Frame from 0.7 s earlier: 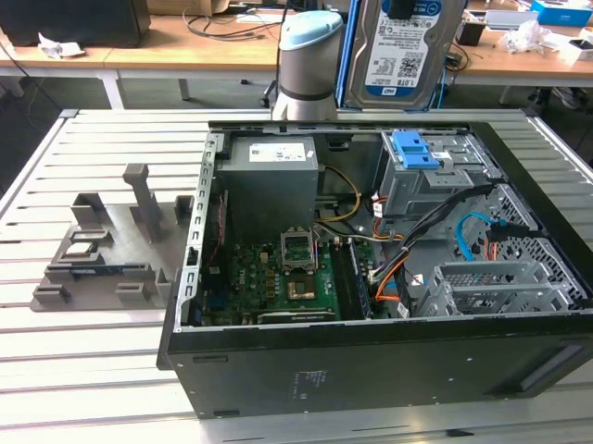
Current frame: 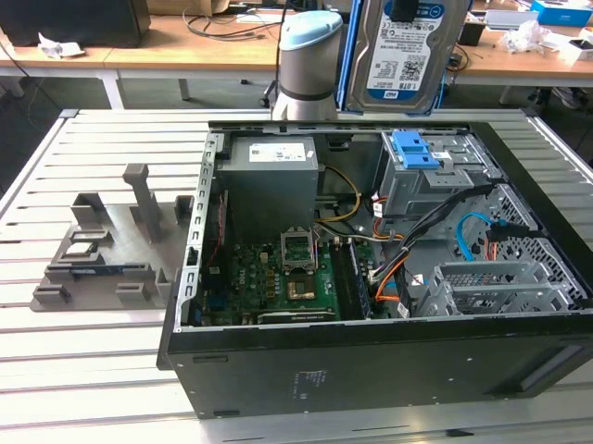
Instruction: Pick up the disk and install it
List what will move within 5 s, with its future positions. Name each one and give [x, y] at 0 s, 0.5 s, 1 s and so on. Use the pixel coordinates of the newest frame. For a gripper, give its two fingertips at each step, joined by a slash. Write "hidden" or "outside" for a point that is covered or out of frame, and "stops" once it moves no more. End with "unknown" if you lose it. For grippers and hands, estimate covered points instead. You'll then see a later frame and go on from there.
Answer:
hard disk in blue caddy: [405, 43] [407, 46] [408, 49] [411, 51] [413, 53] [415, 55] [417, 57] [419, 59] [420, 61] [422, 63] [424, 64]
gripper: [397, 12]/[404, 22] [399, 14]/[406, 24] [401, 16]/[408, 27] [403, 19]/[410, 30] [404, 20]/[412, 32] [406, 23]/[414, 34] [408, 25]/[416, 37] [409, 27]/[417, 39] [411, 28]/[418, 40] [412, 30]/[420, 43] [414, 32]/[422, 45]

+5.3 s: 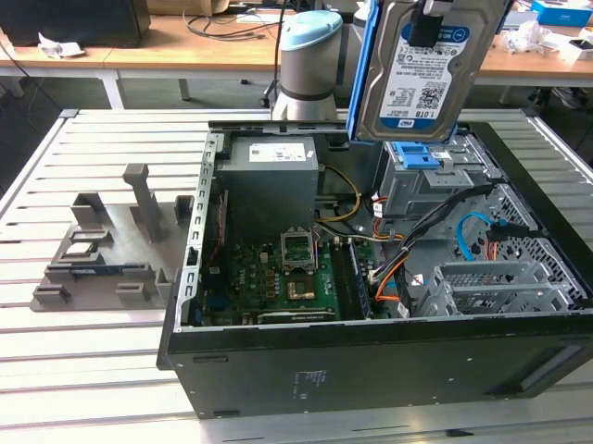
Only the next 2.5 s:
hard disk in blue caddy: [425, 66] [427, 68] [429, 69] [431, 71] stops
gripper: [415, 33]/[423, 46] [416, 35]/[425, 48] [418, 37]/[427, 51] [419, 39]/[428, 53] [421, 41]/[430, 55] [423, 43]/[432, 57]

